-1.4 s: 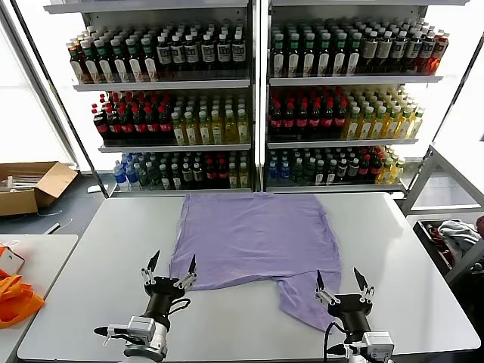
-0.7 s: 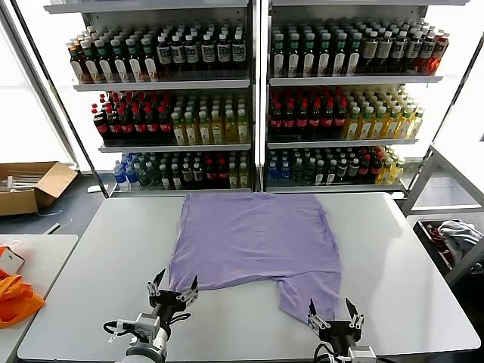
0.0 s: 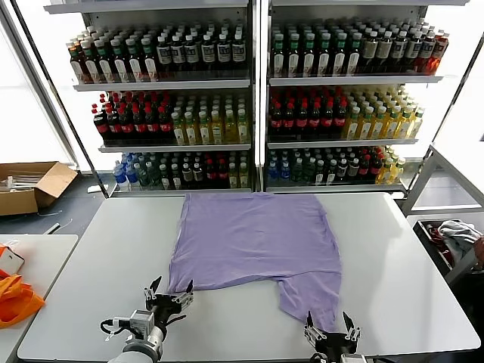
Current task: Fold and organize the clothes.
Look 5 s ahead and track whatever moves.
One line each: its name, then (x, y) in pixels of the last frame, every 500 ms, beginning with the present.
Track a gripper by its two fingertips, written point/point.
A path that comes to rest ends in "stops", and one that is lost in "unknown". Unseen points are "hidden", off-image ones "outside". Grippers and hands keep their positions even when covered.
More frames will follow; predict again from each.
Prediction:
purple T-shirt: (259, 243) (259, 242) (259, 242) (259, 241) (258, 237) (256, 231) (255, 225) stops
robot's left gripper: (161, 278)/(190, 280) (166, 284)/(188, 285) (179, 285)/(183, 286) (180, 275)/(182, 275) (186, 253)/(187, 253) (192, 233)/(193, 233) (194, 230)/(196, 230) (191, 223)/(197, 224) (175, 226)/(199, 227) (175, 236)/(202, 238) (169, 242)/(196, 243)
robot's right gripper: (343, 316)/(309, 315) (332, 319)/(312, 318) (324, 309)/(322, 309) (330, 287)/(327, 287) (338, 247)/(335, 247) (329, 221)/(327, 221) (322, 215)/(320, 216) (324, 213)/(312, 214) (345, 226)/(317, 226) (360, 243)/(330, 241) (358, 250)/(329, 248)

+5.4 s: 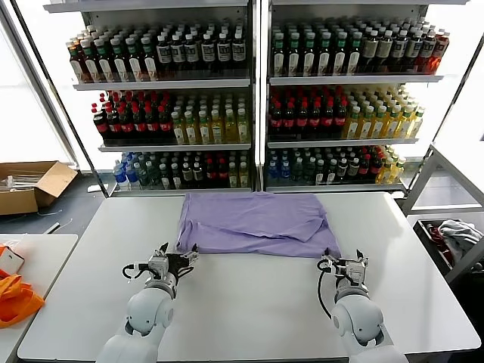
purple T-shirt: (256, 224) (257, 226) (259, 227) (261, 235) (263, 251) (266, 267) (268, 275) stops
robot's left gripper: (168, 244)/(194, 244) (171, 247)/(190, 247) (183, 251)/(186, 251) (182, 250)/(183, 250) (180, 262)/(182, 262) (173, 297)/(175, 297) (171, 308)/(183, 309) (160, 294)/(191, 297) (165, 274)/(197, 277) (169, 253)/(198, 257) (174, 231)/(201, 237)
robot's right gripper: (355, 250)/(326, 247) (345, 255)/(326, 253) (338, 258)/(335, 258) (339, 261)/(337, 261) (345, 278)/(343, 278) (360, 309)/(355, 309) (376, 315)/(350, 312) (390, 295)/(354, 291) (373, 268)/(341, 266) (354, 233)/(325, 232) (334, 200)/(308, 199)

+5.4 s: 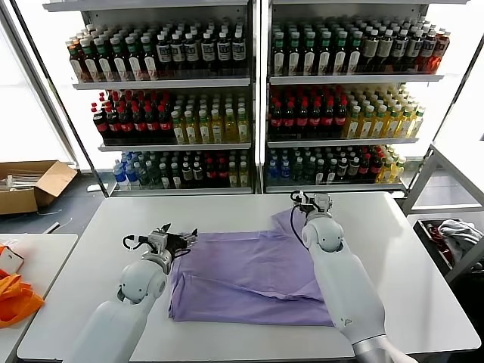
purple T-shirt: (268, 275) (268, 275) (268, 275) (268, 275) (267, 275) (265, 274) (264, 275) (262, 284) (263, 290) stops
robot's left gripper: (170, 225)/(195, 229) (170, 227)/(194, 232) (169, 231)/(193, 235) (180, 237)/(193, 240) (187, 237)/(189, 237) (186, 228)/(187, 228) (185, 231)/(186, 231) (186, 243)/(188, 243) (186, 261)/(188, 262) (185, 273)/(191, 275) (173, 270)/(197, 277)
robot's right gripper: (321, 200)/(297, 198) (314, 207)/(291, 205) (314, 211)/(290, 210) (311, 216)/(299, 215) (307, 217)/(306, 217) (312, 206)/(311, 206) (320, 206)/(318, 206) (337, 237)/(335, 237) (344, 268)/(342, 268) (341, 279)/(335, 278) (362, 281)/(337, 277)

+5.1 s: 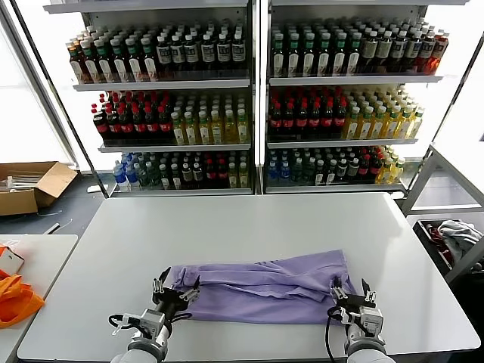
purple T-shirt: (265, 292) (265, 292) (265, 292) (262, 289) (200, 278) (125, 266) (131, 266) (149, 266) (159, 267) (165, 268) (167, 268)
robot's left gripper: (170, 269)/(197, 276) (164, 270)/(193, 273) (166, 281)/(194, 282) (174, 282)/(185, 282) (141, 264)/(143, 264) (38, 229)/(41, 228) (101, 241)/(104, 242) (173, 251)/(176, 252) (194, 258)/(205, 261) (177, 229)/(205, 229) (121, 242)/(151, 243)
robot's right gripper: (368, 279)/(339, 275) (374, 273)/(340, 269) (373, 270)/(338, 265) (375, 266)/(340, 261) (376, 261)/(341, 256) (373, 261)/(338, 256) (380, 265)/(344, 259) (386, 269)/(349, 263) (381, 270)/(344, 264) (373, 267)/(336, 262) (365, 266)/(329, 262)

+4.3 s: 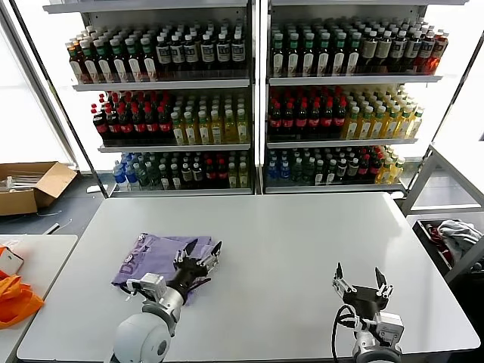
purple T-shirt: (164, 268) (166, 268) (167, 268) (167, 268) (167, 268) (169, 268) (145, 261) (114, 253) (145, 254) (216, 261) (234, 264)
robot's left gripper: (197, 242)/(218, 244) (134, 234)/(164, 234) (116, 248)/(146, 250) (118, 251)/(146, 254) (121, 256)/(146, 256) (137, 261)/(147, 260) (131, 253)/(133, 253) (74, 229)/(76, 228) (134, 226)/(137, 226) (247, 253)/(250, 253) (272, 238)/(289, 242)
robot's right gripper: (376, 269)/(339, 264) (367, 266)/(332, 262) (363, 268)/(327, 264) (359, 272)/(324, 267) (356, 271)/(321, 267) (358, 272)/(323, 268) (358, 268)/(323, 265) (351, 264)/(317, 261) (362, 272)/(327, 267) (375, 285)/(340, 279) (357, 282)/(324, 277)

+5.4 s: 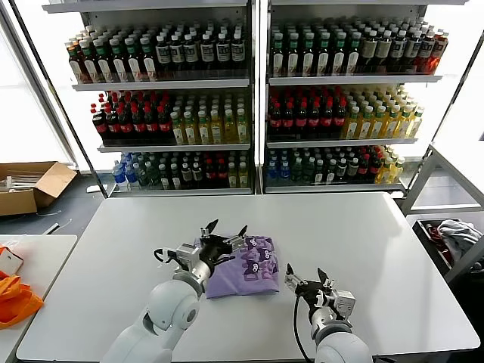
purple T-shirt: (237, 265) (236, 265) (234, 265) (249, 265) (275, 267) (287, 267) stops
robot's left gripper: (220, 222)/(248, 227) (168, 225)/(198, 228) (155, 231)/(186, 233) (150, 234)/(181, 235) (160, 237)/(190, 239) (163, 240)/(193, 241) (163, 245)/(193, 246) (158, 247)/(188, 249) (159, 251)/(189, 252) (157, 253)/(187, 254) (150, 242)/(182, 241)
robot's right gripper: (317, 269)/(288, 265) (287, 268)/(262, 262) (275, 269)/(265, 267) (284, 266)/(282, 266) (327, 264)/(324, 264) (340, 251)/(317, 252) (299, 242)/(271, 251) (282, 239)/(256, 247) (280, 235)/(254, 243) (296, 246)/(270, 257) (342, 236)/(312, 240)

